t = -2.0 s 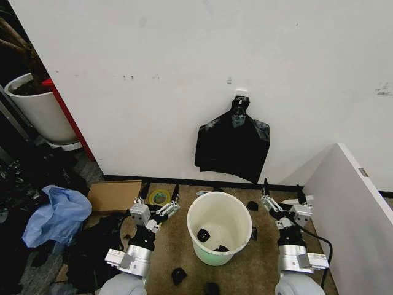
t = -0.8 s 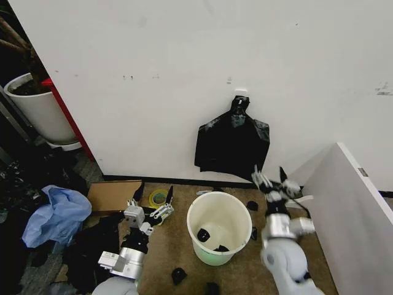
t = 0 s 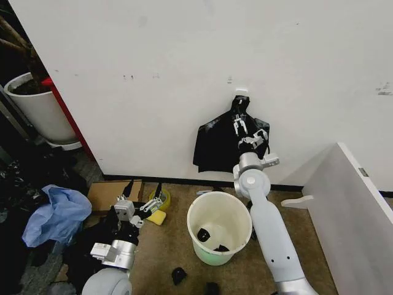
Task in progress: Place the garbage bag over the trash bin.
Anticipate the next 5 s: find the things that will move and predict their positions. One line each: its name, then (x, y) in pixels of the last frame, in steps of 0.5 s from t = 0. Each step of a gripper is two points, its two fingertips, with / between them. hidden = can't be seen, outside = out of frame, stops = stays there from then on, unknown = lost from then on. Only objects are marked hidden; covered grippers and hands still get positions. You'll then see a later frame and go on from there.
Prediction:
black garbage bag: (232, 143) (231, 142) (231, 142) (233, 144) (235, 149) (238, 154) (241, 160) (233, 159) (232, 151) stops
robot's left gripper: (134, 182)/(160, 184) (138, 181)/(162, 182) (140, 181)/(165, 182) (140, 183)/(165, 184) (142, 182)/(166, 183) (142, 177)/(166, 178) stops
robot's right gripper: (243, 127)/(237, 112) (240, 124)/(236, 115) (239, 120)/(239, 119) (239, 135)/(239, 135) (237, 171)/(237, 171) (236, 201)/(235, 201) (234, 211)/(234, 211) (238, 198)/(233, 201) (262, 179)/(244, 188) (243, 163)/(224, 176) (248, 161)/(234, 171)

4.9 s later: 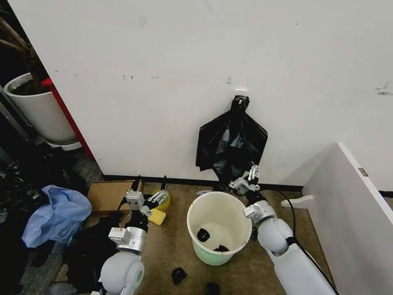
black garbage bag: (232, 151) (233, 153) (234, 152) (231, 152) (230, 152) (232, 152) (231, 152) (230, 160) (230, 168) (227, 172) (220, 182)
robot's left gripper: (141, 178)/(165, 178) (142, 178)/(166, 178) (147, 168)/(171, 172) (180, 147)/(197, 165) (199, 144)/(208, 164) (205, 150)/(208, 160) (191, 148)/(191, 148) (182, 147)/(182, 148) (185, 163)/(185, 163) (191, 163)/(191, 163) (190, 166)/(191, 166)
robot's right gripper: (246, 160)/(231, 171) (254, 166)/(247, 170) (242, 166)/(242, 166) (237, 165)/(237, 165) (235, 165)/(235, 165) (236, 166)/(236, 166) (239, 167)/(239, 167) (242, 180)/(241, 180) (240, 184)/(240, 184) (244, 182)/(244, 182) (239, 185)/(238, 185)

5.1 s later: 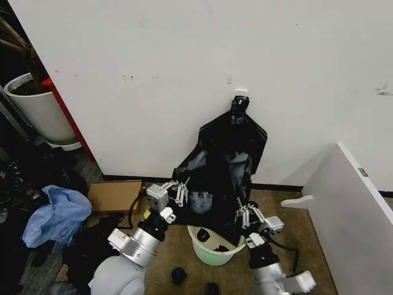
black garbage bag: (214, 189) (219, 193) (218, 197) (218, 212) (216, 223) (214, 227) (213, 227) (213, 227) (212, 229) (212, 231) (212, 234)
robot's left gripper: (191, 169)/(191, 169) (192, 177)/(192, 177) (192, 191)/(192, 191) (189, 210)/(189, 210) (177, 226)/(178, 226) (172, 235)/(173, 235) (176, 242)/(176, 242) (179, 247)/(179, 247) (178, 253)/(178, 253) (177, 245)/(177, 245) (177, 240)/(177, 240)
robot's right gripper: (237, 188)/(237, 188) (238, 185)/(238, 185) (236, 196)/(236, 196) (251, 231)/(251, 231) (247, 249)/(246, 249) (243, 249)/(243, 249) (234, 257)/(233, 257) (241, 242)/(241, 242) (254, 245)/(254, 245) (253, 238)/(252, 238) (254, 240)/(250, 239)

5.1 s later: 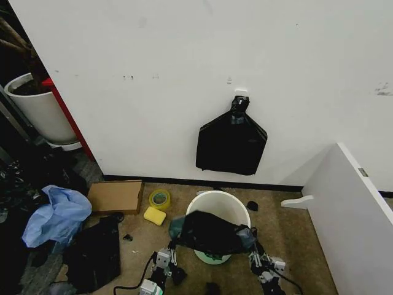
black garbage bag: (212, 234) (210, 235) (208, 235) (208, 235) (208, 235) (209, 234) (211, 229) (212, 216) (207, 216) (209, 216) (212, 216)
white and green trash bin: (217, 227) (217, 227) (217, 228) (217, 228) (217, 228) (218, 227) (221, 226) (230, 227) stops
robot's left gripper: (176, 239)/(177, 239) (162, 239)/(172, 244) (158, 233)/(181, 246) (156, 217)/(182, 225) (150, 219)/(176, 224) (149, 222)/(175, 225) (151, 221)/(178, 225) (154, 217)/(180, 220) (152, 214)/(178, 217) (152, 212)/(178, 215) (148, 203)/(173, 205)
robot's right gripper: (253, 242)/(247, 241) (258, 250)/(241, 259) (268, 231)/(251, 250) (256, 195)/(237, 205) (239, 196)/(224, 205) (236, 201)/(226, 206) (243, 203)/(242, 203) (256, 222)/(255, 221) (254, 228)/(251, 226) (248, 198)/(232, 195) (238, 203)/(221, 203)

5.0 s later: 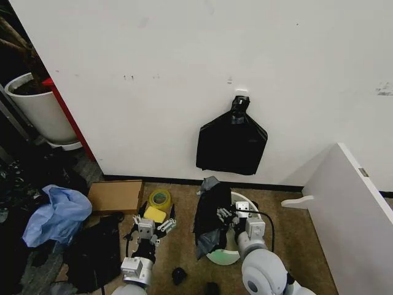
black garbage bag: (212, 216) (216, 218) (217, 218) (217, 219) (216, 218) (214, 217) (208, 216) (211, 208) (205, 196) (199, 184) (202, 185)
white and green trash bin: (228, 228) (228, 228) (228, 228) (228, 228) (229, 228) (226, 229) (216, 234) (217, 223) (207, 205) (195, 188) (199, 187)
robot's left gripper: (148, 203)/(173, 205) (159, 197)/(181, 200) (184, 196)/(203, 201) (190, 210)/(208, 217) (198, 215)/(215, 222) (200, 219)/(207, 221) (190, 213)/(190, 213) (192, 200)/(192, 200) (181, 185)/(181, 185) (171, 172)/(171, 172) (167, 165)/(167, 165)
robot's right gripper: (238, 203)/(221, 203) (241, 205)/(237, 205) (243, 207)/(243, 207) (236, 208)/(235, 208) (235, 208)/(235, 208) (236, 206)/(236, 206) (243, 192)/(243, 192) (245, 201)/(245, 201) (242, 198)/(242, 198) (248, 196)/(248, 196) (240, 194)/(233, 196)

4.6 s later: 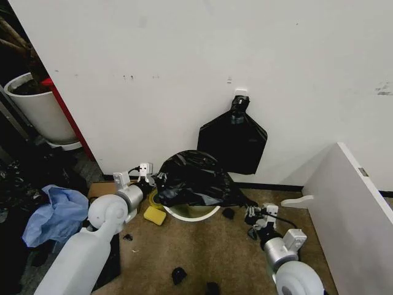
black garbage bag: (198, 183) (203, 185) (207, 188) (206, 190) (207, 191) (207, 191) (203, 185) (203, 185) (206, 187) (207, 189) (214, 195)
white and green trash bin: (193, 186) (199, 188) (204, 189) (204, 192) (206, 193) (206, 193) (202, 186) (203, 180) (206, 183) (207, 187) (214, 194)
robot's left gripper: (169, 170)/(169, 170) (167, 166)/(167, 166) (180, 178)/(180, 178) (179, 178)/(179, 178) (180, 178)/(181, 178) (180, 178)/(181, 178) (178, 174)/(178, 174) (177, 171)/(177, 171) (183, 176)/(183, 176) (179, 177)/(180, 177) (186, 179)/(186, 179)
robot's right gripper: (246, 197)/(246, 197) (243, 192)/(234, 194) (233, 198)/(210, 212) (225, 201)/(205, 210) (221, 201)/(201, 211) (218, 204)/(211, 208) (208, 207)/(208, 207) (204, 226)/(204, 226) (227, 214)/(226, 215) (232, 235)/(227, 252) (228, 195)/(207, 205)

